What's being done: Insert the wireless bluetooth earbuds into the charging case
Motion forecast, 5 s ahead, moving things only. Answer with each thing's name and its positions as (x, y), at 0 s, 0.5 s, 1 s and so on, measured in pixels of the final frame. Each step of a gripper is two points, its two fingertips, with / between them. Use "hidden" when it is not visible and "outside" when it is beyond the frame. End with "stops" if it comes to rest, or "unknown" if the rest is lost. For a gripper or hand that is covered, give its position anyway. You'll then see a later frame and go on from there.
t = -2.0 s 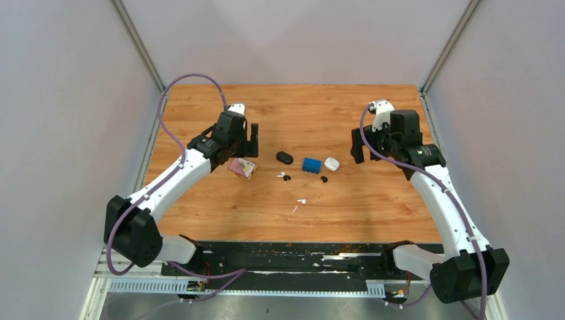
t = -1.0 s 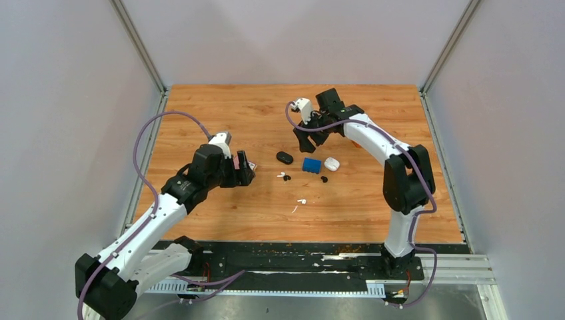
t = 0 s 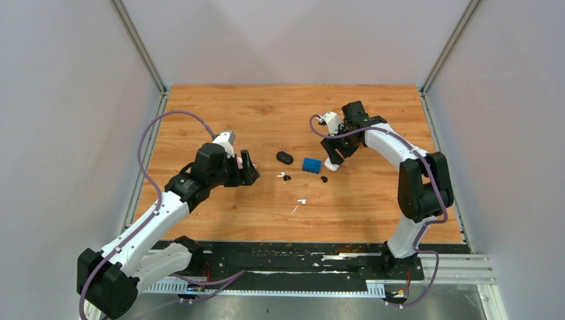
white charging case: (332, 164) (332, 164) (332, 164) (333, 166) (321, 186) (308, 204) (304, 210) (304, 210) hidden hidden (304, 210)
white earbud: (302, 202) (302, 202) (302, 202) (302, 202) (301, 202) (295, 206) (293, 207) (293, 207) hidden hidden (290, 203)
robot's left gripper: (239, 175)/(258, 174) (242, 176)/(261, 176) (246, 178)/(265, 181) (252, 178)/(271, 182) (297, 160)/(307, 178) (294, 168)/(303, 186) (248, 181)/(265, 188) (246, 183)/(264, 189) (245, 179)/(264, 186) stops
robot's right gripper: (333, 162)/(343, 152) (332, 167)/(341, 157) (333, 170)/(339, 163) (332, 175)/(337, 170) (331, 185)/(333, 183) (332, 190)/(334, 188) (319, 200)/(322, 188) (313, 209)/(312, 194) (303, 218)/(300, 202) (301, 218)/(297, 204) (305, 217)/(302, 206)

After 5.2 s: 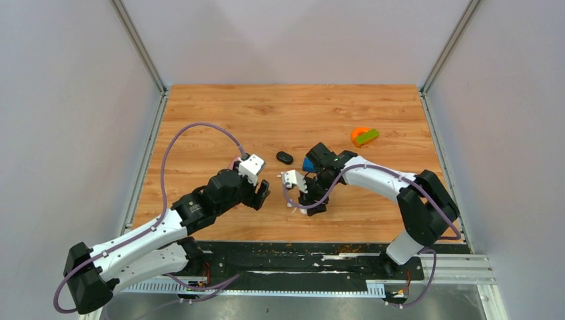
white charging case: (304, 210) (303, 209) hidden hidden (307, 217) (322, 214) (323, 202) (323, 202) (321, 198) (318, 192) (318, 192)
robot's left gripper: (254, 179)/(270, 191) (289, 191)/(294, 212) (303, 204)/(304, 220) (306, 207)/(306, 215) (302, 215)/(303, 221) (317, 214)/(318, 219) (320, 201)/(322, 206) (321, 205)/(322, 210) (318, 197)/(324, 214) (319, 195)/(323, 207) (320, 195)/(323, 203)
robot's right gripper: (308, 214)/(307, 203) (306, 214)/(304, 206) (307, 215)/(304, 208) (309, 217)/(306, 211) (318, 188)/(318, 176) (326, 197)/(325, 184) (330, 208)/(329, 196) (327, 209)/(326, 203) (326, 201)/(325, 195) (323, 197)/(322, 191) (323, 197)/(322, 191)

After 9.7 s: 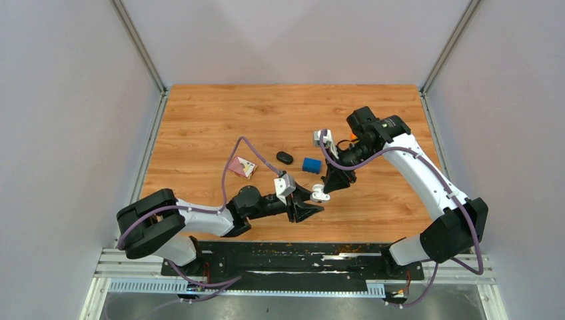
white charging case: (320, 194) (320, 195) (321, 198) (317, 199) (284, 166) (282, 164) (270, 156) (262, 155) (261, 159) stops
robot's left gripper: (321, 197)/(324, 208) (323, 199)/(326, 209) (325, 201)/(326, 208) (321, 201)/(323, 208) (288, 169)/(291, 174) (286, 168)/(288, 172) (276, 157)/(278, 162) (266, 160)/(270, 164) stops
robot's right gripper: (324, 191)/(324, 188) (324, 193)/(324, 190) (325, 194)/(325, 191) (324, 192)/(323, 182) (326, 181)/(329, 173) (321, 168)/(324, 162) (300, 189)/(301, 185) (285, 170)/(288, 165) (284, 171)/(289, 168) stops

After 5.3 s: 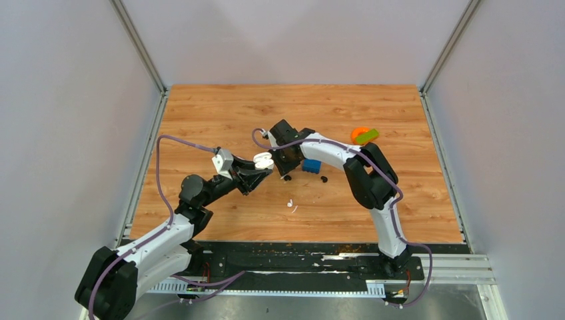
white charging case: (263, 162) (264, 162) (264, 162) (264, 162) (265, 163) (270, 164) (276, 167) (279, 170) (277, 168) (273, 164) (273, 164)
white earbud: (283, 176) (288, 178) (289, 177) (289, 177) (296, 172) hidden hidden (290, 153) (280, 157) (277, 160) (276, 162)
robot's left gripper: (268, 164)/(271, 169) (268, 164)/(271, 169) (268, 164)/(271, 169) (269, 164)/(271, 169) (269, 165)/(272, 170) (272, 168)/(275, 172) (282, 172)/(283, 177) (286, 175)/(287, 180) (284, 172)/(285, 177) (281, 168)/(283, 174) (281, 168)/(282, 173)
robot's right gripper: (284, 174)/(288, 171) (289, 174)/(292, 172) (289, 175)/(293, 172) (290, 174)/(292, 172) (298, 170)/(301, 168) (307, 139)/(309, 136) (308, 143)/(309, 138) (285, 163)/(285, 158) (279, 160)/(279, 155) stops

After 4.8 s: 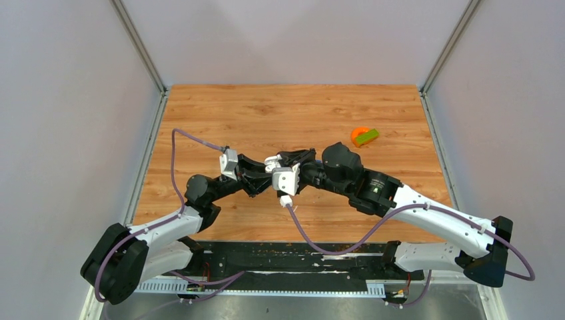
white charging case: (273, 164) (273, 164) (273, 164) (274, 164) (274, 164) (273, 164) (271, 162) (268, 164) (266, 168) (263, 167) (260, 166)
white earbud: (276, 161) (275, 164) (275, 164) hidden hidden hidden (273, 164) (271, 166) (269, 170) (266, 169) (263, 168)
robot's left gripper: (281, 168)/(283, 174) (281, 167)/(282, 173) (281, 167)/(282, 173) (281, 168)/(283, 174) (281, 168)/(282, 173) (280, 168)/(282, 173) (277, 165)/(279, 170) (270, 167)/(273, 172) (271, 172)/(274, 177) (265, 170)/(268, 175) (265, 170)/(268, 175)
robot's right gripper: (279, 159)/(279, 154) (279, 162)/(279, 157) (279, 163)/(279, 158) (279, 165)/(278, 161) (279, 166)/(278, 162) (279, 171)/(278, 156) (309, 146)/(314, 131) (311, 183)/(312, 174) (293, 189)/(293, 180) (286, 193)/(285, 185) (287, 196)/(285, 189)

